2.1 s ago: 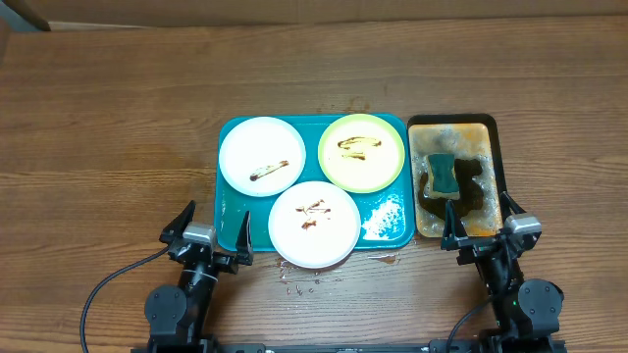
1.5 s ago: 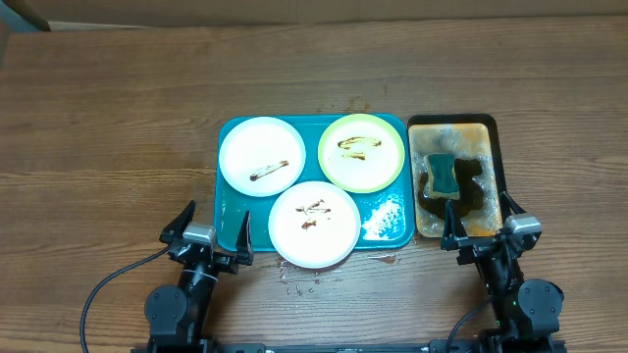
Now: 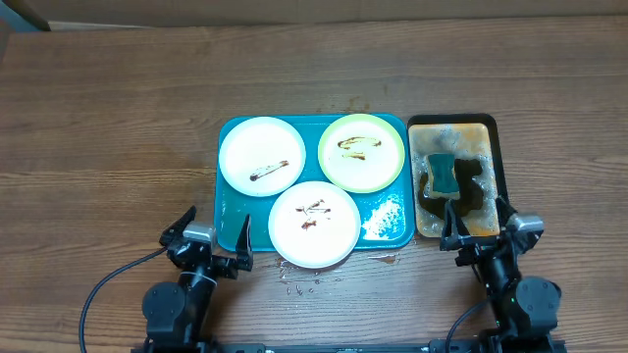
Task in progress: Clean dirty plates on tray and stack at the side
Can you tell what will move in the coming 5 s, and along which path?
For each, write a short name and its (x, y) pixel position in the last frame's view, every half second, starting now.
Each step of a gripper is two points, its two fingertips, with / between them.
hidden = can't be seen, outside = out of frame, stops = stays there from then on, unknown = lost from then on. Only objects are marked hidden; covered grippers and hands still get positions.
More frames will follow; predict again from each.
robot's left gripper: (196, 209)/(247, 217) (187, 206)/(240, 212) (199, 207)/(250, 207) (217, 219)/(256, 212) (246, 230)/(281, 231) (266, 235)/(274, 236) (271, 229)/(273, 229) stops
robot's right gripper: (449, 203)/(497, 200) (457, 212)/(504, 216) (447, 192)/(496, 205) (443, 185)/(492, 197) (443, 185)/(493, 197) (443, 185)/(493, 197) (443, 185)/(493, 197) (444, 178)/(489, 186) (438, 159)/(473, 163) (434, 174)/(458, 176) (439, 178)/(451, 180)

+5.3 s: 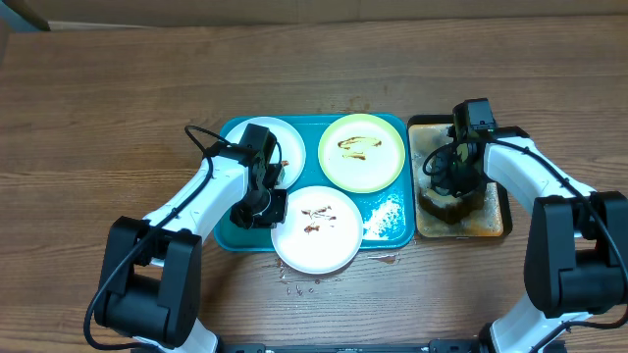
pinkish white plate: (317, 229) (317, 229) (317, 229) (318, 228) (318, 228) (318, 228) (320, 229) (321, 229) (315, 224) (295, 201) (298, 175)
green and yellow sponge: (444, 179) (447, 188) (423, 174) (320, 195) (309, 208) (306, 216) (324, 215) (345, 207) (390, 186) (451, 175) (457, 177)
robot's left gripper: (273, 226)/(273, 226) (273, 226)/(273, 226) (273, 226)/(273, 226) (275, 225)/(275, 225) (275, 225)/(275, 225) (275, 225)/(275, 225) (277, 227)/(277, 227) (278, 228)/(278, 228) (273, 218)/(273, 218) (253, 194)/(253, 194) (256, 179)/(256, 179)
robot's right gripper: (445, 183)/(446, 184) (450, 181)/(450, 181) (429, 173)/(430, 173) (316, 201)/(317, 201) (305, 215)/(305, 215) (305, 219)/(305, 219) (332, 217)/(333, 217) (354, 218)/(354, 218) (386, 178)/(387, 178) (469, 169)/(470, 170) (462, 176)/(462, 176)

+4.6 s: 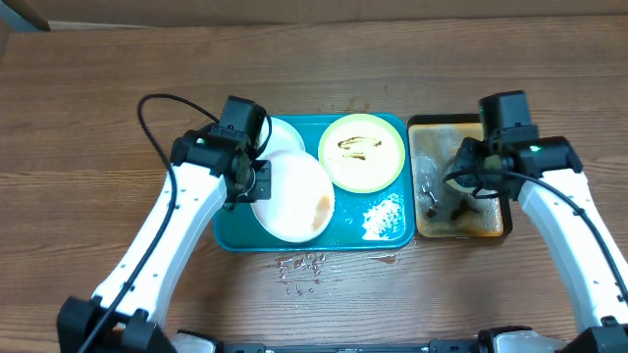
pinkish white plate: (291, 196) (299, 171) (312, 161) (316, 160) (277, 166) (229, 172) (182, 178) (151, 181) stops
green and yellow sponge: (459, 175) (456, 178) (454, 178) (453, 178) (453, 178) (452, 179) (452, 180) (453, 180) (456, 179) (441, 182) (445, 179)
robot's left gripper: (249, 190)/(250, 190) (260, 178)/(260, 178) (283, 165)/(283, 165) (281, 163)/(281, 163) (252, 161)/(252, 161) (148, 162)/(148, 162) (100, 185)/(100, 185) (106, 207)/(129, 183) (200, 166)/(229, 157) (219, 168)/(249, 163) (215, 163)/(246, 158)
robot's right gripper: (470, 169)/(471, 169) (460, 177)/(460, 178) (455, 178)/(456, 179) (455, 178)/(456, 178) (455, 178)/(456, 178) (455, 179)/(456, 179) (455, 181)/(456, 181) (456, 184)/(456, 185) (457, 181)/(457, 181) (440, 183)/(440, 183) (447, 170)/(448, 170)

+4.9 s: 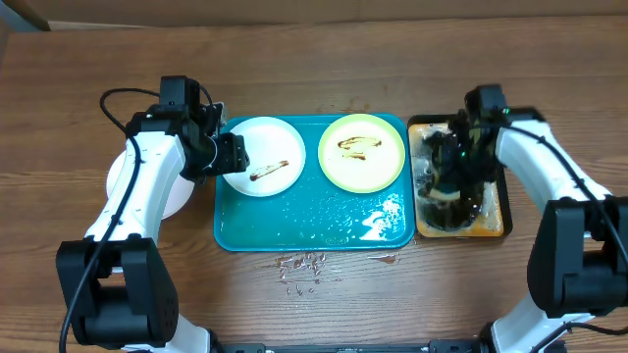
bluish white plate: (262, 156) (262, 156) (262, 156) (262, 156) (262, 156) (261, 156) (261, 156) (263, 157) (272, 167) (277, 188) (281, 202)
robot's left gripper: (217, 166)/(247, 161) (207, 128)/(241, 129) (225, 124)/(253, 132) (231, 132)/(257, 140) (229, 142)/(255, 149) (227, 126)/(255, 135) (225, 122)/(255, 132) (227, 130)/(256, 139) (236, 165)/(249, 167) (241, 201)/(242, 201) (241, 213)/(241, 213)
robot's right gripper: (446, 178)/(446, 178) (456, 166)/(456, 166) (459, 169)/(459, 169) (459, 171)/(459, 171) (459, 173)/(460, 174) (459, 173)/(460, 174) (459, 174)/(460, 174) (460, 175)/(460, 175) (460, 175)/(460, 175) (458, 174)/(458, 174) (446, 193)/(447, 193)

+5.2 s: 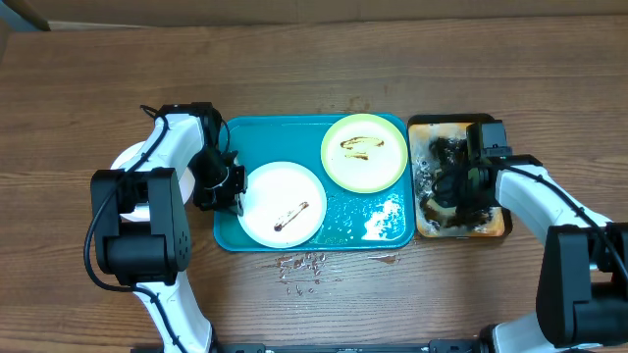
bluish white plate: (282, 204) (283, 204) (285, 203) (287, 203) (294, 205) (295, 204) (293, 204) (287, 201) (273, 192) (248, 181) (239, 169)
green and yellow sponge: (444, 194) (424, 184) (377, 184) (292, 203) (289, 211) (305, 209) (307, 182) (340, 168) (420, 173) (450, 183) (453, 182)
robot's left gripper: (241, 215)/(241, 215) (242, 216)/(242, 216) (244, 215)/(244, 215) (248, 215)/(248, 215) (253, 215)/(254, 215) (253, 215)/(253, 215) (252, 215)/(252, 215) (251, 216)/(251, 216) (236, 202)/(237, 202) (203, 180)/(203, 180) (207, 168)/(208, 168)
robot's right gripper: (445, 194)/(446, 194) (452, 175)/(453, 175) (369, 185)/(369, 185) (286, 205)/(287, 205) (287, 215)/(287, 215) (311, 209)/(311, 209) (316, 182)/(317, 181) (331, 150)/(331, 150) (430, 170)/(430, 170) (460, 184)/(460, 184) (457, 179)/(458, 179)

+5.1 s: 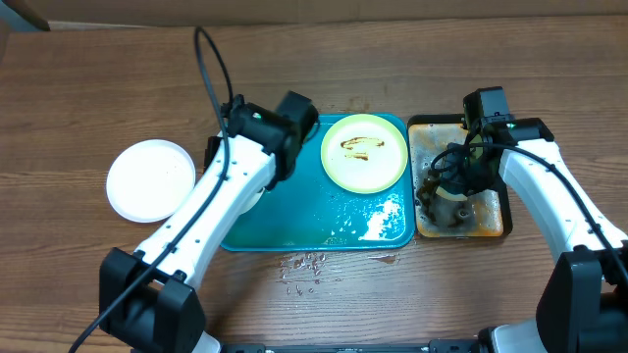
bluish white plate: (238, 167) (245, 154) (224, 148) (180, 154) (155, 168) (151, 178) stops
green and yellow sponge: (452, 181) (452, 181) (452, 183) (452, 186) (452, 186) (451, 184) (445, 183) (438, 185) (445, 185) (457, 187) (454, 202)
robot's left gripper: (209, 165)/(209, 165) (220, 155)/(220, 155) (213, 153)/(213, 153) (135, 169)/(135, 169) (102, 187)/(103, 187) (100, 195)/(124, 175) (198, 159)/(223, 151) (243, 162)/(267, 164) (257, 154)/(280, 156) (291, 122)/(320, 130) (314, 129)/(340, 137)
robot's right gripper: (457, 179)/(458, 179) (457, 179)/(458, 179) (458, 181)/(458, 181) (458, 183)/(458, 183) (458, 185)/(459, 185) (458, 185)/(459, 185) (448, 170)/(448, 170) (436, 183)/(437, 183) (450, 179)/(451, 179) (459, 190)/(460, 190) (456, 201)/(456, 202)

